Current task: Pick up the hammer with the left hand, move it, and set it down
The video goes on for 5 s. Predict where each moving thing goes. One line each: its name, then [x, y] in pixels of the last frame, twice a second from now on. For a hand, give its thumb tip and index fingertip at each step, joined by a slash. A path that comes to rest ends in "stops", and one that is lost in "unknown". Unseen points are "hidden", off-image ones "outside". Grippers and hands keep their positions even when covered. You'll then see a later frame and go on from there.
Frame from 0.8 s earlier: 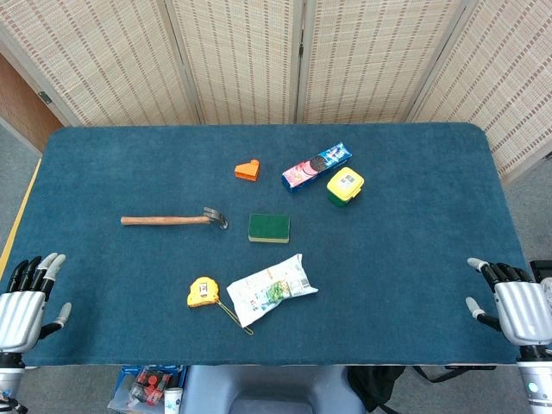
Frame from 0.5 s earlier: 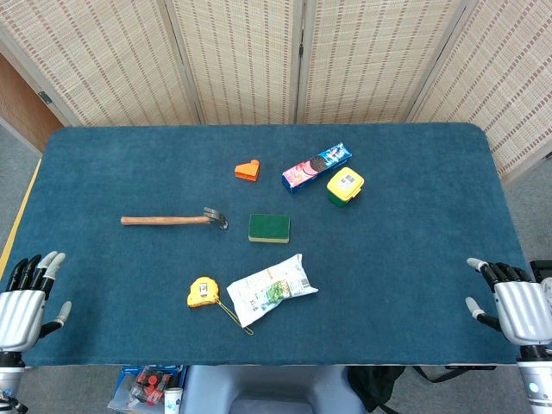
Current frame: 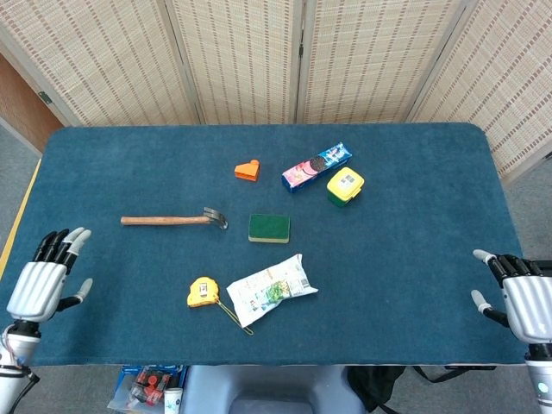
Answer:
wooden-handled claw hammer: [177, 220] [177, 220] [177, 220] [177, 220] [177, 220] [177, 220] [177, 223] [180, 219] [194, 223] [207, 229] [207, 228]
left robot hand: [90, 280]/[90, 231] [145, 251]/[158, 214] [169, 236]/[180, 198] [180, 234]/[190, 202] [188, 232]/[197, 206] [192, 230]/[199, 210] [193, 229]/[199, 213] [202, 228]/[206, 212] [216, 232]/[220, 216] [227, 238]/[229, 222] [226, 238]/[229, 223]
right robot hand: [474, 292]/[474, 252] [477, 294]/[480, 254] [480, 295]/[482, 255] [485, 297]/[488, 257] [489, 298]/[493, 258] [492, 298]/[497, 259] [492, 298]/[498, 258] [492, 298]/[498, 258] [490, 299]/[495, 260] stops

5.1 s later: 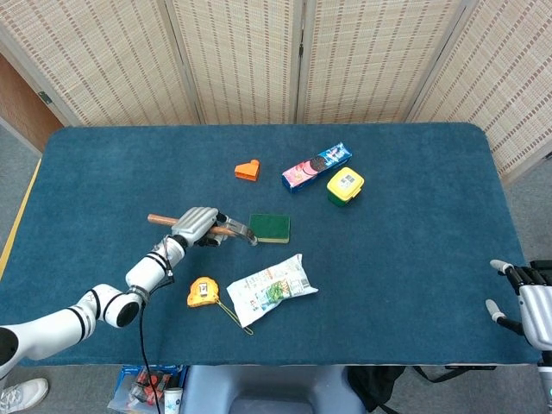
wooden-handled claw hammer: [205, 228] [191, 213] [194, 213] [198, 215] [207, 219] [212, 219] [214, 220] [211, 216] [208, 215] [179, 216] [170, 219]
left robot hand: [225, 237]/[228, 223] [213, 221]/[215, 207] [216, 223]/[220, 208] [220, 224]/[223, 210] [228, 228]/[232, 213] [234, 226]/[236, 212] [236, 227]/[238, 213] [234, 222]/[235, 208] [231, 221]/[232, 207] [203, 221]/[204, 208] [201, 222]/[199, 197]
right robot hand: [488, 301]/[492, 262] [492, 303]/[497, 264] [495, 303]/[500, 265] [497, 303]/[503, 266] [499, 305]/[505, 266] [500, 304]/[506, 266] [501, 305]/[508, 266] [500, 304]/[507, 267] [500, 304]/[508, 267] [494, 303]/[499, 265] [489, 302]/[493, 264]

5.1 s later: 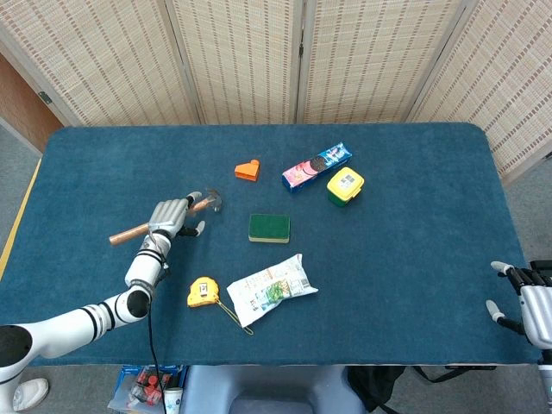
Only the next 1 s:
left robot hand: [203, 223]/[199, 194] [178, 220]/[173, 175] [110, 246]/[99, 197]

